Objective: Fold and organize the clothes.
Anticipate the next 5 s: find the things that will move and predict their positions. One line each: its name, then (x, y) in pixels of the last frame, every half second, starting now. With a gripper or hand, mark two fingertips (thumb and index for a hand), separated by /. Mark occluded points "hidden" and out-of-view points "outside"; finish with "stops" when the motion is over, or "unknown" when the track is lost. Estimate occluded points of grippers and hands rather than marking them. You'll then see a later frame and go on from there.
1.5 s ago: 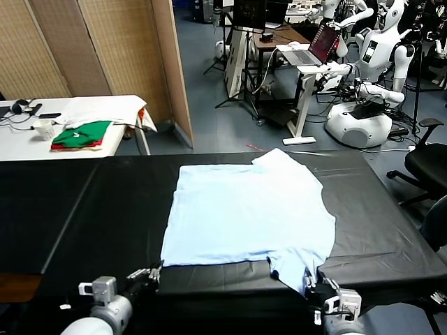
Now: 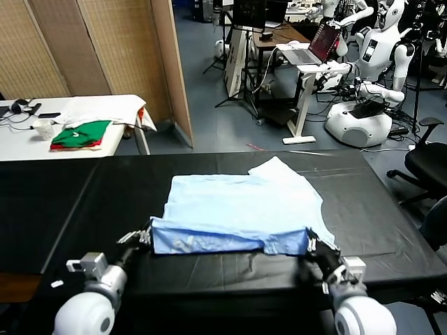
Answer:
light blue T-shirt: (244, 211) (244, 209) (244, 208) (244, 208) (243, 208) (238, 212) (228, 223) (221, 233) stops
human hand: outside outside outside outside outside outside outside outside outside (390, 100)/(386, 98) (375, 100)/(370, 98)
robot's left gripper: (153, 217)/(156, 217) (157, 213)/(160, 213) (153, 216)/(171, 216) (149, 235)/(175, 235) (152, 245)/(175, 245) (160, 247)/(162, 247) (139, 260)/(141, 261) (128, 275)/(138, 276) (109, 255)/(142, 259) (125, 207)/(152, 207) (142, 198)/(165, 198)
robot's right gripper: (304, 211)/(302, 211) (298, 208)/(295, 209) (313, 216)/(288, 222) (331, 237)/(303, 239) (322, 237)/(313, 238) (314, 245)/(312, 245) (311, 258)/(309, 258) (316, 258)/(301, 261) (318, 218)/(289, 225) (304, 185)/(279, 189) (290, 174)/(267, 178)

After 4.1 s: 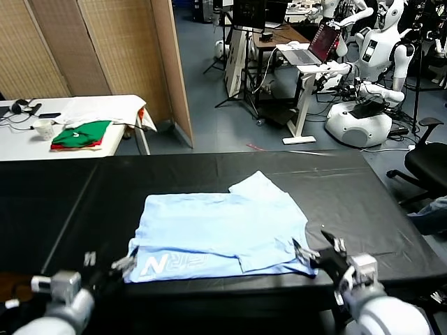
light blue T-shirt: (221, 234) (221, 234) (221, 234) (221, 234) (221, 234) (222, 234) (222, 235) (221, 237) (221, 246) stops
human hand: outside (390, 100)/(386, 98) (370, 100)/(364, 98) (370, 104)/(365, 102) outside outside outside outside outside outside outside
robot's left gripper: (111, 241)/(143, 244) (127, 202)/(153, 202) (143, 197)/(166, 197) (142, 194)/(164, 194) (144, 197)/(165, 197) (156, 197)/(158, 197) (153, 194)/(155, 194) (145, 202)/(148, 203) (143, 221)/(145, 222) (143, 237)/(147, 239) (128, 219)/(156, 226)
robot's right gripper: (316, 209)/(287, 215) (300, 182)/(276, 186) (288, 173)/(266, 177) (281, 176)/(259, 180) (279, 180)/(261, 183) (270, 183)/(268, 183) (279, 181)/(277, 182) (294, 191)/(292, 192) (295, 225)/(292, 226) (295, 233)/(288, 235) (319, 215)/(291, 218)

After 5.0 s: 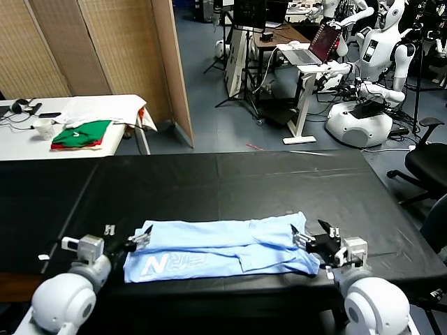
light blue T-shirt: (221, 249) (221, 249) (221, 249) (218, 245) (217, 242) (217, 242) (216, 242) (208, 242) (195, 241) (197, 241) (212, 240)
robot's left gripper: (128, 219)/(156, 226) (134, 221)/(159, 224) (145, 227)/(154, 228) (147, 218)/(150, 218) (121, 218)/(149, 218) (122, 237)/(148, 232) (134, 240)/(148, 237) (144, 241)/(146, 240) (108, 228)/(112, 229) (148, 227)/(151, 228) (211, 223)/(214, 223)
robot's right gripper: (319, 215)/(291, 218) (315, 213)/(289, 214) (301, 210)/(295, 210) (303, 207)/(295, 207) (321, 211)/(292, 214) (315, 223)/(285, 227) (313, 224)/(283, 228) (314, 225)/(283, 229) (311, 228)/(281, 232) (314, 233)/(284, 236) (315, 234)/(285, 236)

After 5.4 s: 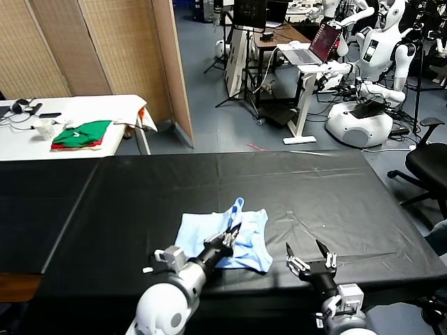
light blue T-shirt: (224, 239) (224, 240) (223, 241) (223, 241) (223, 241) (223, 241) (204, 238) (154, 232) (103, 223) (120, 222) (149, 231)
robot's left gripper: (239, 224)/(242, 224) (241, 224)/(245, 225) (227, 216)/(250, 215) (174, 215)/(200, 216) (172, 227)/(196, 224) (178, 233)/(196, 228) (187, 231)/(190, 231) (136, 218)/(140, 218) (59, 195)/(63, 196) (131, 208)/(135, 209) (181, 213)/(196, 217)
robot's right gripper: (316, 237)/(285, 240) (309, 237)/(279, 241) (287, 231)/(258, 239) (274, 229)/(248, 238) (283, 217)/(255, 222) (285, 215)/(256, 220) (286, 217)/(257, 221) (290, 220)/(262, 225) (287, 224)/(259, 228) (286, 231)/(259, 235) (262, 234)/(236, 236)

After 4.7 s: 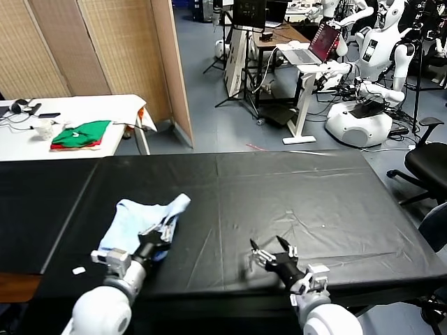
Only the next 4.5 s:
light blue T-shirt: (142, 227) (154, 234) (154, 234) (181, 234) (198, 234) (202, 234) (205, 233) stops
robot's left gripper: (164, 211)/(168, 212) (174, 210)/(200, 216) (149, 210)/(177, 216) (134, 211)/(163, 216) (131, 212)/(160, 216) (127, 216)/(156, 218) (120, 232)/(151, 235) (114, 254)/(146, 256) (113, 268)/(146, 269) unknown
robot's right gripper: (279, 233)/(252, 236) (249, 231)/(224, 234) (219, 230)/(195, 235) (203, 237)/(197, 238) (243, 232)/(241, 233) (272, 222)/(246, 230) (308, 231)/(278, 236) (329, 265)/(293, 267) (330, 280)/(294, 282) unknown

